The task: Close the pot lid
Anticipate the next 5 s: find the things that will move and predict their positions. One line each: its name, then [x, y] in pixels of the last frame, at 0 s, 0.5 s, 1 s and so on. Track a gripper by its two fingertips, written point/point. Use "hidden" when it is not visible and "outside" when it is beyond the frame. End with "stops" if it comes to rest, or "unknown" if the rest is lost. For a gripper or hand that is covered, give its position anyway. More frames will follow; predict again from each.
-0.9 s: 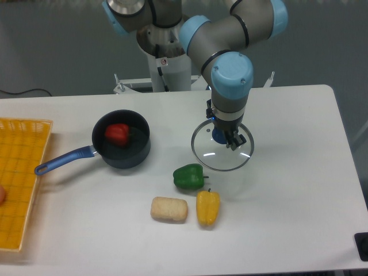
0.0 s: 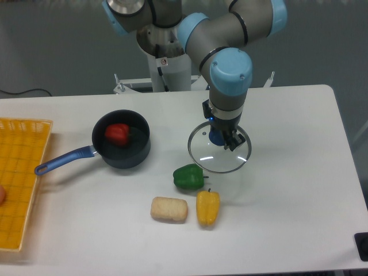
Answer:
glass lid with blue knob: [220, 146] [213, 147] [202, 148] [173, 145] [144, 141] [129, 136] [124, 134] [122, 132] [120, 132] stops
gripper: [225, 145]/[217, 134] [221, 144]/[212, 133] [209, 146]/[200, 135] [177, 144]/[169, 133] [145, 139]/[137, 129] [129, 135]/[122, 125] [124, 133]/[118, 122] [123, 132]/[117, 121] [122, 132]/[116, 121] [120, 132]/[114, 121] [122, 135]/[112, 118]

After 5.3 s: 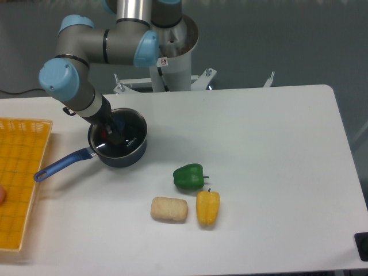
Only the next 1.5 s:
gripper: [122, 138]/[110, 115] [127, 141]/[113, 119] [158, 150]/[138, 128] [208, 149]/[189, 125]

